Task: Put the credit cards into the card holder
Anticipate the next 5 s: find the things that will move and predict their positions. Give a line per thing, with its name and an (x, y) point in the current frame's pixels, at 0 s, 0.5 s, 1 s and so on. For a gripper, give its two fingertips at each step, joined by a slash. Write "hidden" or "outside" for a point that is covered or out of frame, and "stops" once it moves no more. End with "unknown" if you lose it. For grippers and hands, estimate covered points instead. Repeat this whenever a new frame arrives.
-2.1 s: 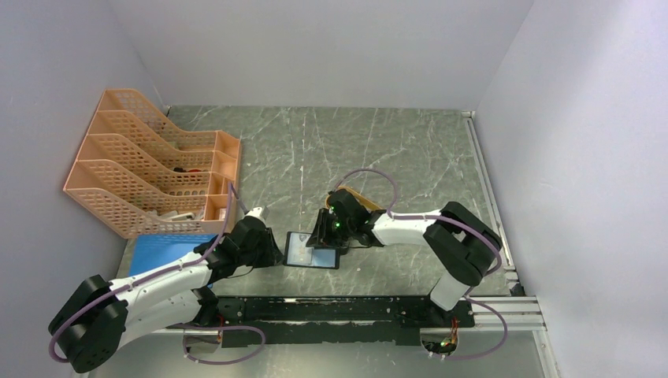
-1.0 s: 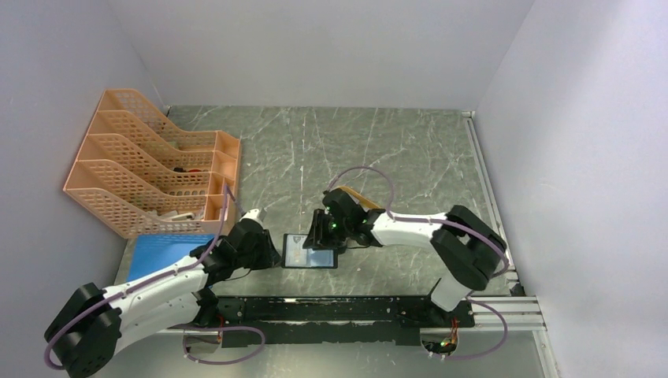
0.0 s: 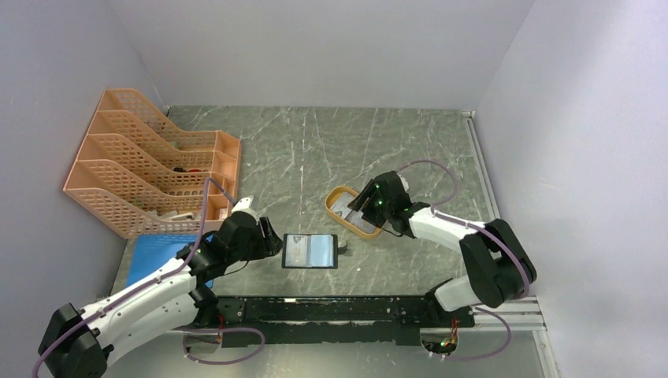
silver credit card: (361, 219) (361, 219) (361, 219) (361, 219) (361, 219) (360, 217) (356, 211) (351, 197) (339, 208) (341, 223) (348, 237)
robot's left gripper: (269, 245)/(283, 243) (269, 246)/(282, 243) (269, 247)/(282, 244) (269, 247)/(281, 245) (270, 247)/(281, 245) (270, 247)/(281, 244) (269, 247)/(280, 245) (267, 237)/(279, 235) (266, 231)/(278, 230) (287, 242)/(304, 245) (302, 243)/(325, 250)
robot's right gripper: (350, 205)/(363, 215) (349, 202)/(358, 210) (350, 204)/(356, 209) (355, 208)/(358, 211) (356, 206)/(356, 207) (355, 205)/(355, 205) (358, 201)/(358, 201) (364, 186)/(364, 186) (351, 194)/(351, 194) (354, 237)/(354, 237) (358, 241)/(358, 241)

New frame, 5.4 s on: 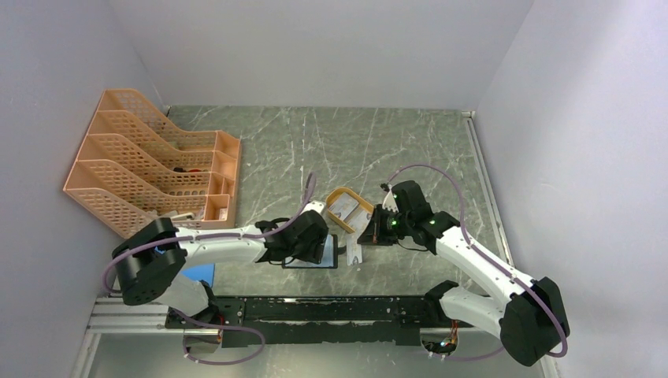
silver credit card: (354, 250) (350, 253) (347, 256) (343, 258) (340, 260) (334, 260) (327, 260) (320, 260) (317, 258) stops
robot's left gripper: (305, 249)/(322, 255) (313, 250)/(319, 252) (314, 250)/(314, 250) (314, 250)/(314, 250) (314, 250)/(314, 250) (314, 250)/(314, 250) (309, 250)/(313, 251) (296, 241)/(313, 244) (293, 243)/(304, 245) (283, 245)/(286, 245) (269, 252)/(272, 251)
robot's right gripper: (359, 241)/(359, 241) (358, 242)/(359, 242) (352, 245)/(352, 246) (346, 252)/(346, 252) (343, 253)/(343, 253) (341, 254)/(341, 254) (335, 255)/(335, 255) (323, 252)/(323, 252) (317, 251)/(317, 251) (322, 242)/(323, 242) (321, 245)/(321, 245)

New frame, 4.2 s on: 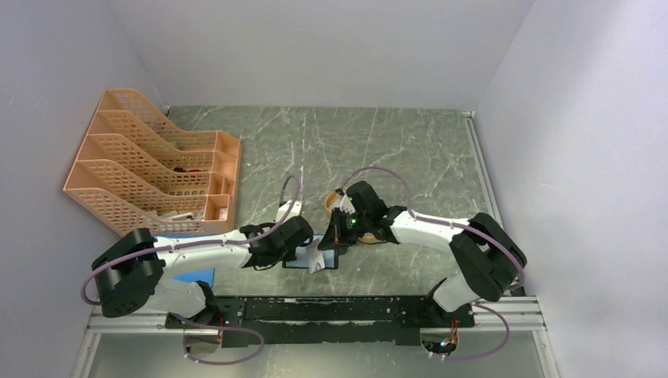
robot's left gripper: (286, 247)/(291, 248) (277, 246)/(280, 246) (272, 253)/(274, 253) (274, 253)/(275, 253) (277, 253)/(277, 253) (278, 253)/(278, 253) (281, 253)/(281, 253) (282, 252)/(282, 252) (285, 253)/(285, 253) stops

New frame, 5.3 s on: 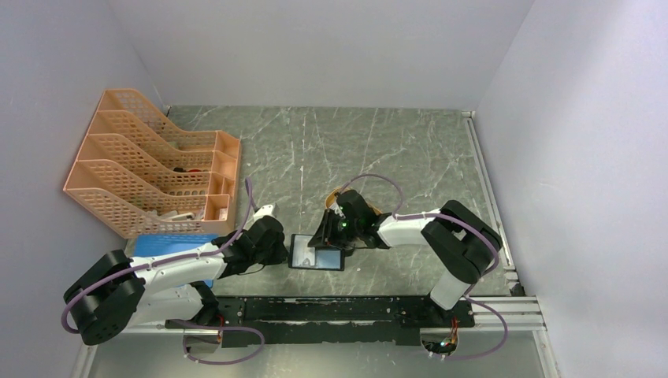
robot's left gripper: (288, 254)/(288, 254) (283, 256)/(283, 256) (268, 252)/(276, 251) (257, 230)/(283, 228) (257, 238)/(282, 236) stops
robot's right gripper: (308, 245)/(314, 247) (299, 241)/(305, 243) (299, 236)/(310, 239) (352, 198)/(367, 208) (353, 205)/(364, 217) (347, 203)/(358, 213) (346, 203)/(356, 212) (348, 206)/(354, 212) (352, 210)/(356, 213) (354, 208)/(355, 208) (354, 204)/(354, 205)

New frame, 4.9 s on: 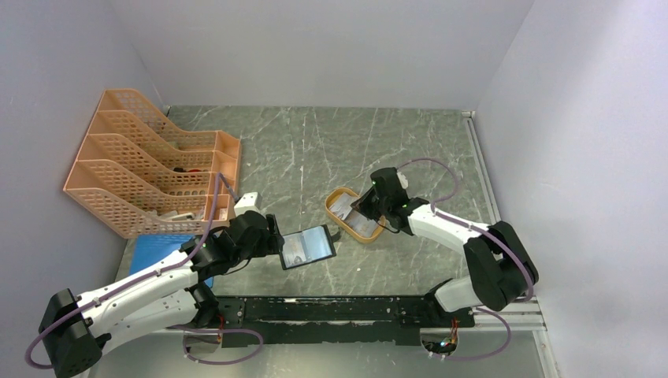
silver credit card: (358, 218) (351, 210) (344, 202) (340, 212) (339, 241) (337, 257) (333, 262) (328, 258) (324, 258) (320, 258) (318, 259)
robot's left gripper: (261, 242)/(283, 240) (261, 242)/(283, 240) (257, 231)/(279, 229) (258, 233)/(281, 232) (272, 247)/(296, 249) (264, 255)/(286, 255) (267, 252)/(287, 253) (272, 234)/(295, 234) (288, 238)/(310, 239) (293, 242)/(309, 242) (297, 244)/(300, 244)
robot's right gripper: (353, 205)/(354, 205) (354, 198)/(354, 198) (353, 187)/(353, 187) (349, 200)/(349, 200) (340, 245)/(340, 245) (341, 251)/(341, 251) (335, 255)/(335, 255) (332, 251)/(332, 251) (323, 250)/(323, 250) stops

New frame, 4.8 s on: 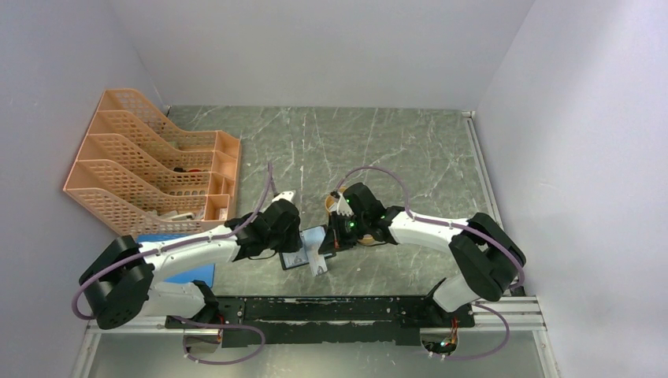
robot's left gripper: (297, 244)/(301, 244) (293, 245)/(293, 245) (288, 254)/(288, 254) (279, 249)/(291, 251) (264, 259)/(271, 258) (275, 251)/(279, 250) stops
robot's right gripper: (319, 252)/(320, 252) (321, 252)/(322, 252) (326, 252)/(326, 252) (320, 250)/(320, 250) (311, 250)/(311, 250) (312, 249)/(312, 249) (325, 237)/(325, 237) (320, 243)/(320, 243) stops

